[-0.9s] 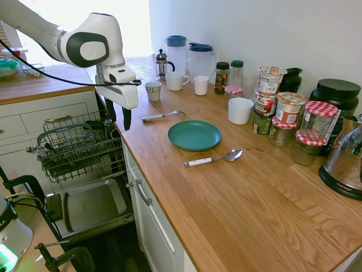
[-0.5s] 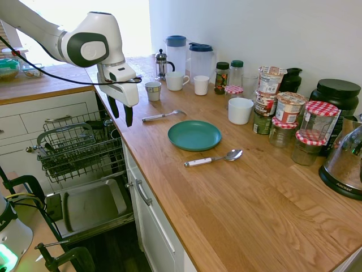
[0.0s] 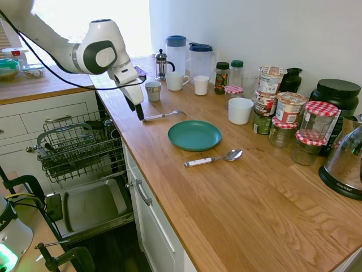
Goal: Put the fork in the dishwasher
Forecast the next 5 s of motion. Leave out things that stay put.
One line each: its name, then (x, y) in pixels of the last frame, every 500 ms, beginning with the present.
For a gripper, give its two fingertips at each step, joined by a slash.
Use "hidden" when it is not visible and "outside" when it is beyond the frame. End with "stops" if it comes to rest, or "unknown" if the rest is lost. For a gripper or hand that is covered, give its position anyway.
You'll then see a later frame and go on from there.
white-handled metal fork: (164, 116) (164, 116) (164, 116) (164, 116) (164, 116) (157, 112) (150, 108) (135, 103) (100, 102) (83, 111) (75, 121)
gripper: (143, 118)/(135, 110) (155, 119)/(150, 110) (157, 121)/(152, 112) (160, 121)/(156, 112) (161, 121)/(158, 115) (159, 119)/(158, 116) (155, 118)/(154, 117) (133, 98)/(132, 97) (98, 95)/(97, 95) (83, 105)/(81, 105) (71, 117)/(69, 117)

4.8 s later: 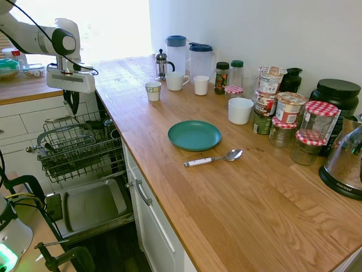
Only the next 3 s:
white-handled metal fork: (75, 117) (75, 125) (76, 133) (77, 141) (78, 144) (76, 149) (74, 150)
gripper: (74, 113)/(72, 112) (69, 123)/(67, 123) (73, 129)/(71, 128) (76, 136)/(74, 135) (77, 137)/(75, 137) (81, 135)/(74, 134) (87, 117)/(74, 115)

